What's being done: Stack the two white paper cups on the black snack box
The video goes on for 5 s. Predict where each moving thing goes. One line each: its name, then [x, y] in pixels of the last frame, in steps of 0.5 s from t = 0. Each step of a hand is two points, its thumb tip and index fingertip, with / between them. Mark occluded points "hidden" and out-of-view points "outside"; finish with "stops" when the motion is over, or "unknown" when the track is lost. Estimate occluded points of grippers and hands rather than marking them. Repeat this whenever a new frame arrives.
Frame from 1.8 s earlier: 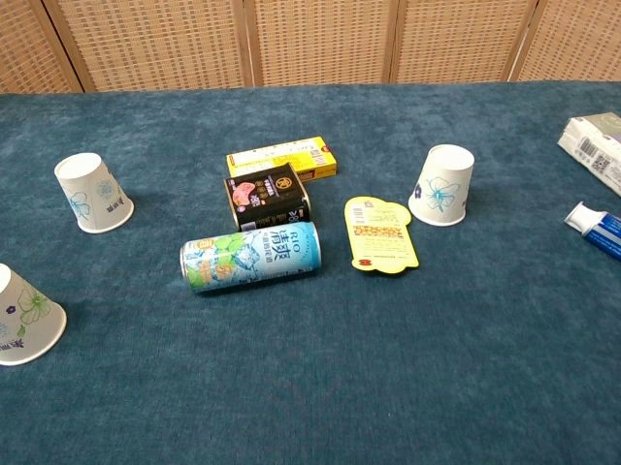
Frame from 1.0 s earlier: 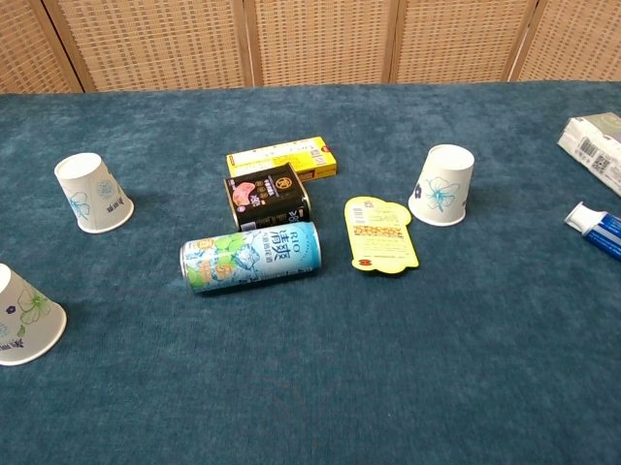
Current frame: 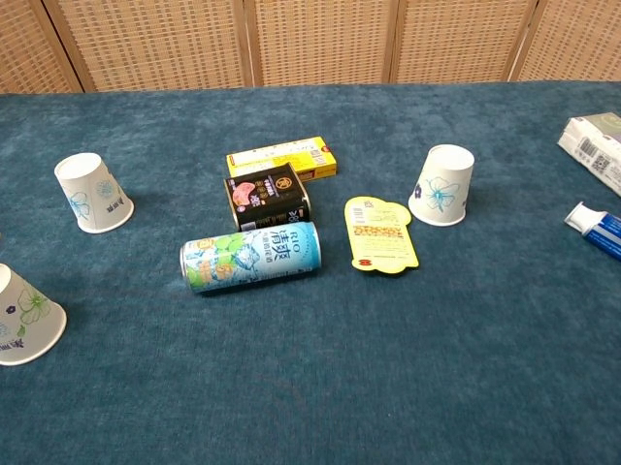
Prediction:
white paper cup with green flower: [17, 316] [17, 316] [21, 309] [22, 299] [25, 305] [18, 295] [5, 198] [7, 156] [25, 140] [51, 142] [73, 167]
left robot hand: outside [0, 315]/[50, 250] [0, 308]/[57, 266] [0, 290]/[44, 243] [0, 303]/[56, 259] [0, 291]/[45, 262] outside outside [15, 130]/[45, 114] [44, 134]/[73, 119] [49, 167]/[84, 132]

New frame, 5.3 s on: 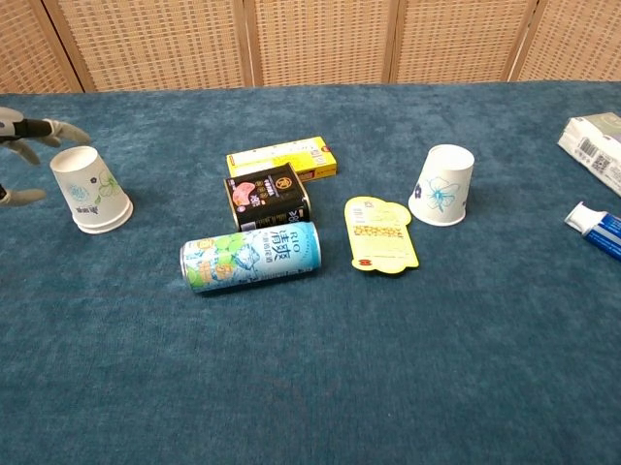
white paper cup with green flower: [89, 188] [90, 190] [90, 192] [91, 191] [107, 165] [148, 139] [191, 135] [228, 143] [264, 156] [263, 161] [258, 160]
white paper cup with blue flower: [93, 194] [93, 194] [93, 196] [93, 195] [109, 168] [150, 143] [193, 139] [230, 147] [265, 160] [264, 165] [259, 164]
left robot hand: [46, 195]/[89, 139] [62, 201]/[104, 147] [85, 202]/[120, 161] [94, 197]/[120, 179] [107, 170]/[137, 150] [146, 143]/[180, 123] [189, 140]/[223, 120] [230, 147]/[260, 129] [265, 161]/[294, 143] [262, 163]/[301, 124] [243, 148]/[287, 93]

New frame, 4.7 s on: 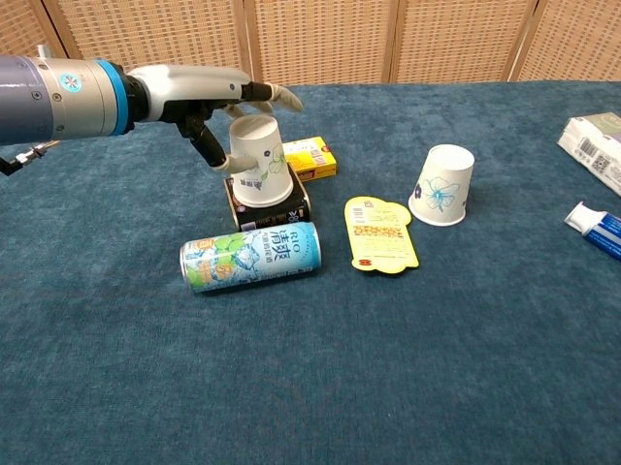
white paper cup with blue flower: [441, 185] [441, 185] [441, 185] [441, 185] [441, 185] [441, 185] [441, 185] [441, 185] [444, 182] [448, 163] [420, 118]
left robot hand: [257, 162]/[302, 108] [234, 139]/[278, 83] [140, 113]/[191, 49] [24, 115]/[66, 50] outside outside outside outside outside outside outside
right robot hand: outside outside outside [619, 111]/[604, 21] [543, 153]/[503, 62] [494, 171]/[448, 86] [463, 182]/[417, 105] [458, 191]/[415, 124] [457, 189]/[426, 141] [461, 171]/[435, 131] [436, 125]/[408, 79]

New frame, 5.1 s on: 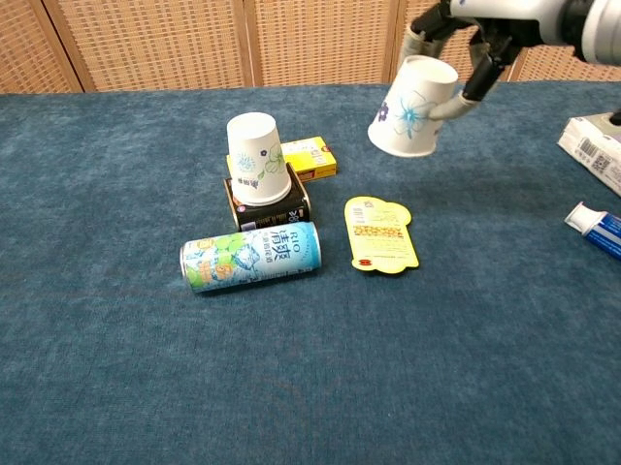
white paper cup with blue flower: [413, 108] [367, 95] [335, 89] [309, 89] [293, 88] [281, 94] [273, 92] [268, 95] [259, 90] [255, 133] [253, 150]
right robot hand: [430, 114]/[401, 68] [382, 101]/[354, 50] [349, 95]/[321, 43] [322, 94]/[293, 41] [305, 93]/[276, 40] [293, 100]/[263, 47] [285, 100]/[255, 46] [280, 103]/[248, 48] [271, 99]/[239, 43] [273, 107]/[238, 51] [316, 91]/[292, 37]

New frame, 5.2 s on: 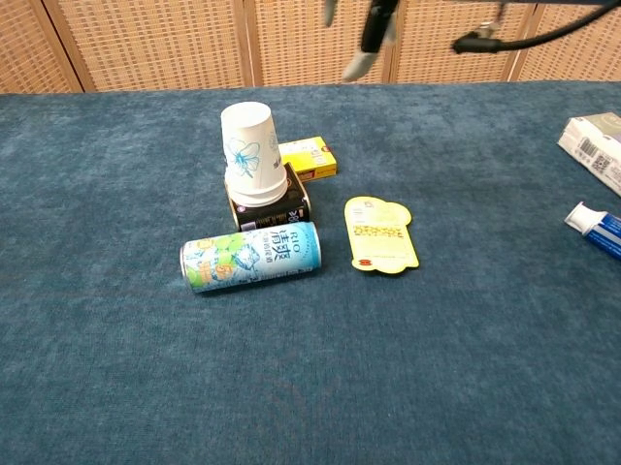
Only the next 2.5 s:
right robot hand: [344, 78]/[328, 25] [447, 54]/[430, 2] outside outside outside outside

